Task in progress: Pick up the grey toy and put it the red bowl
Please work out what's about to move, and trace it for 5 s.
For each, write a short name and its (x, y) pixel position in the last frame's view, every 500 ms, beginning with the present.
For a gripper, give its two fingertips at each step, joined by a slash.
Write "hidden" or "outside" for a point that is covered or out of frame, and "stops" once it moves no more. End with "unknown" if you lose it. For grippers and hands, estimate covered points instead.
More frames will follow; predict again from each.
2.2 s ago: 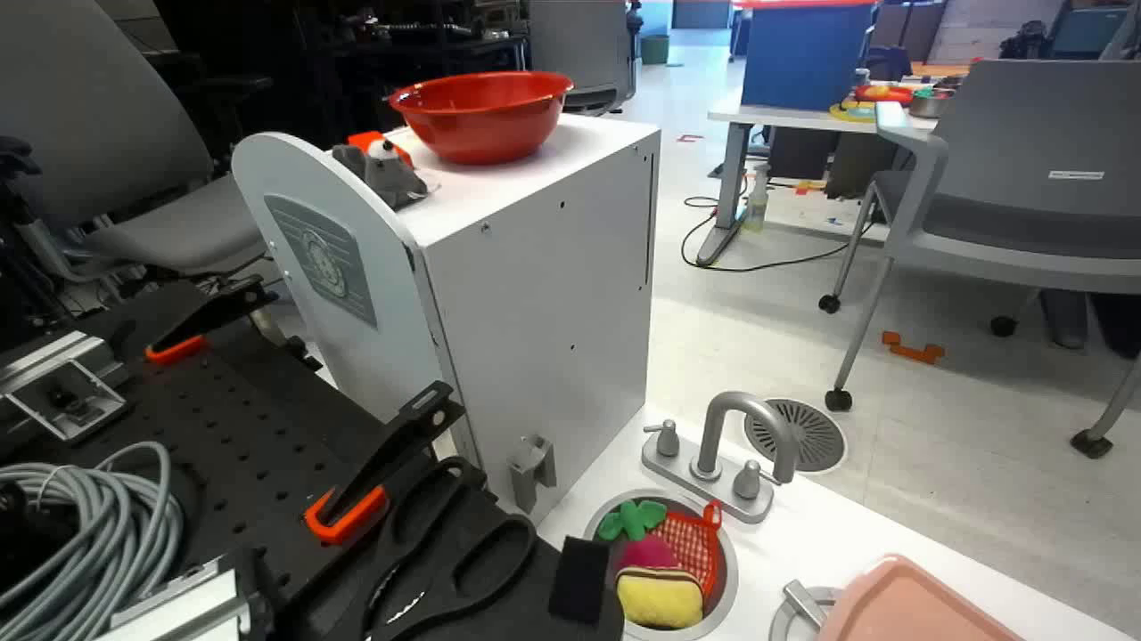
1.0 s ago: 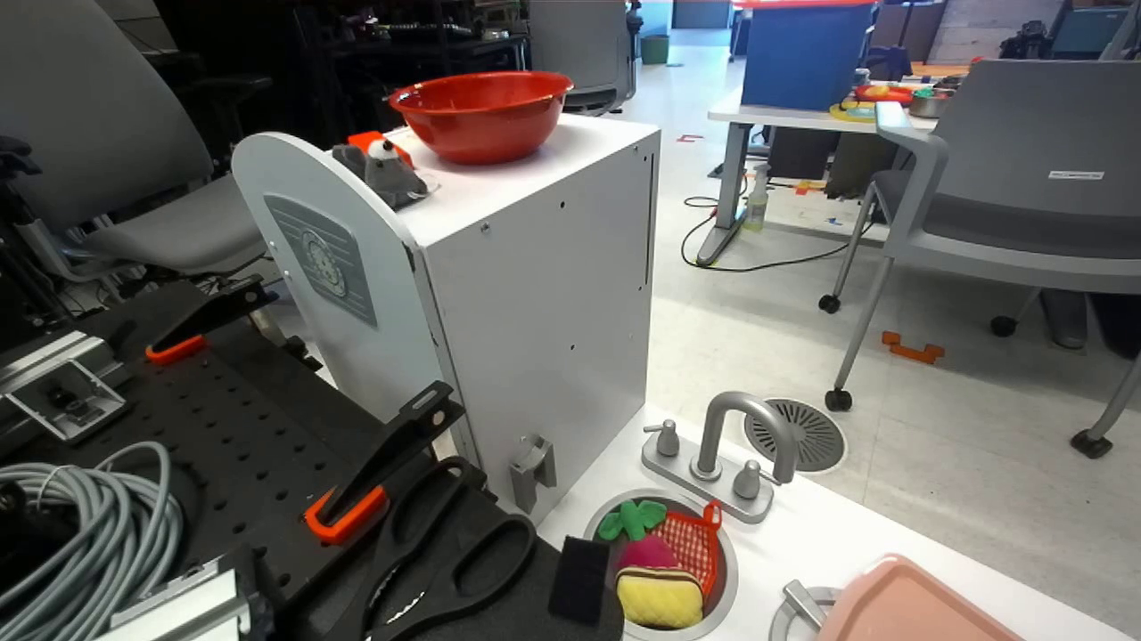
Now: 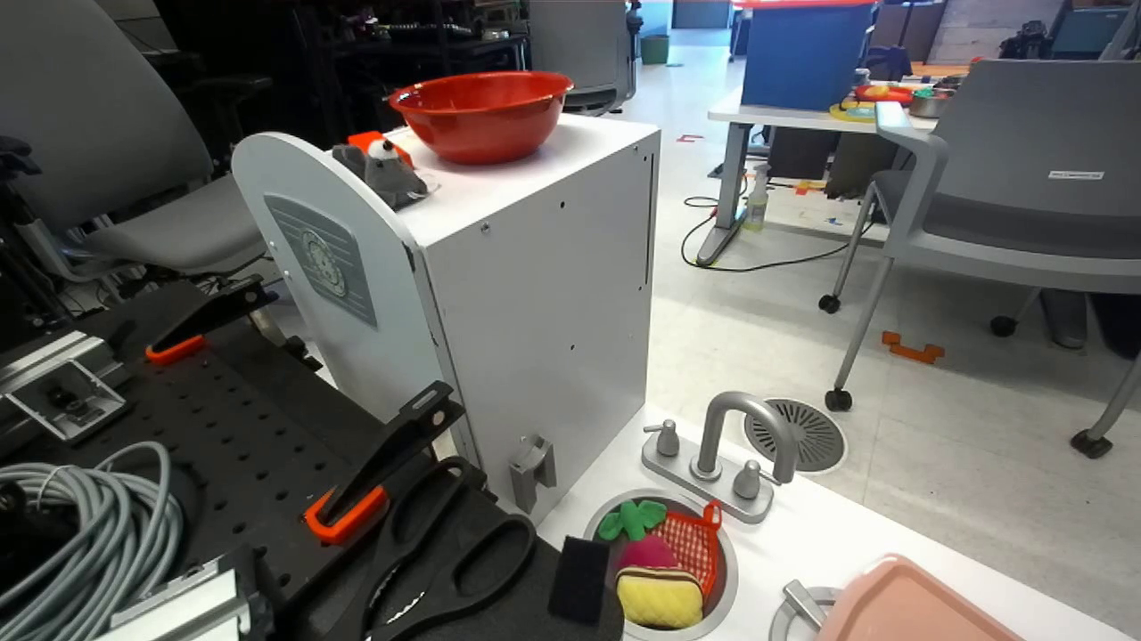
black robot gripper: outside outside outside outside outside outside outside outside outside (427, 55)/(356, 25) (423, 91)/(353, 55)

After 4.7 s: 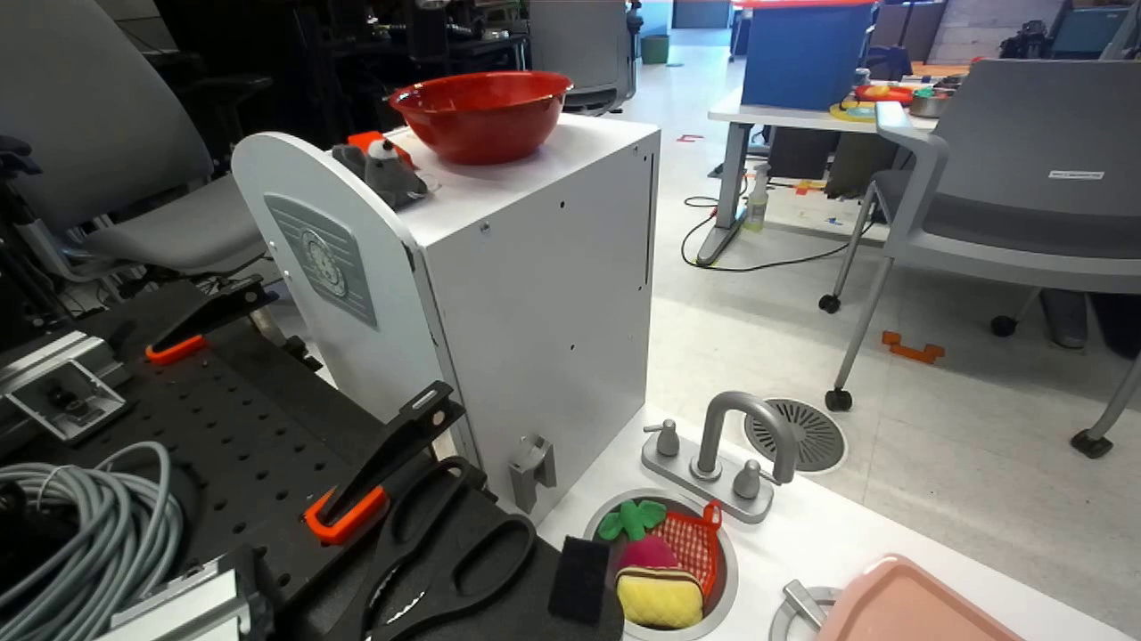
black robot gripper: (426, 68)/(355, 36) (419, 111)/(351, 72) (423, 131)/(355, 91) (418, 135)/(350, 95) (402, 145)/(337, 103) (388, 156)/(328, 113) (391, 166)/(332, 126) (394, 175)/(337, 140) (390, 187)/(349, 156) (380, 190)/(364, 170) (381, 187)/(367, 168)

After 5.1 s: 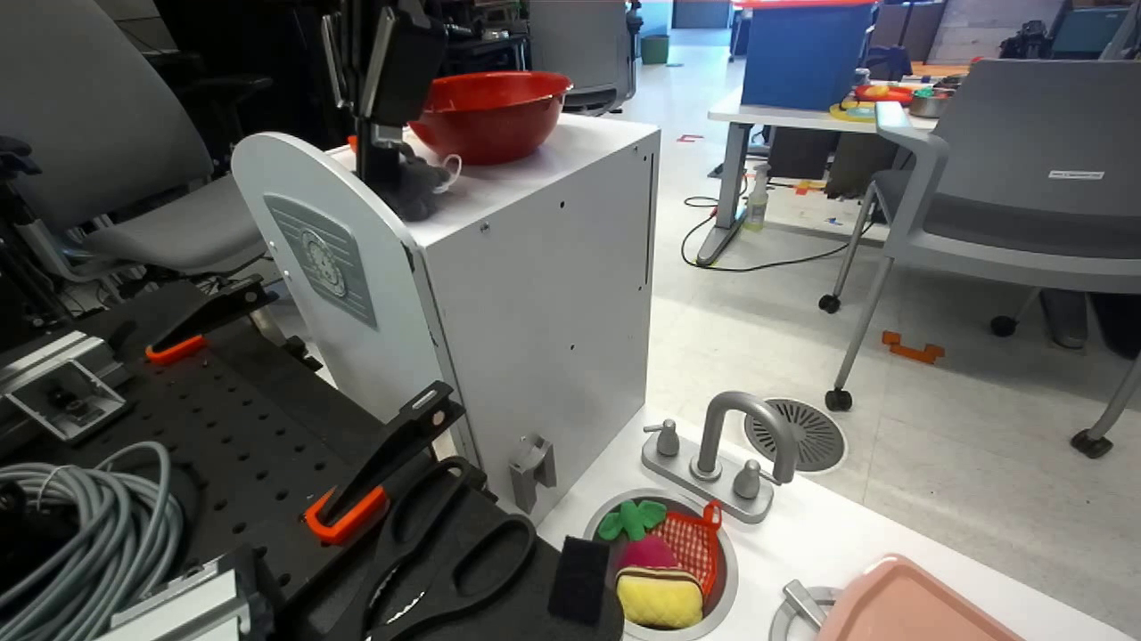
grey plush toy: (399, 182) (408, 118) (422, 58) (441, 36) (461, 20) (482, 10) (507, 77) (501, 116) stops
black robot gripper: (382, 187)/(367, 167) (392, 123)/(377, 109) (400, 52)/(386, 41) outside outside outside outside outside outside outside outside

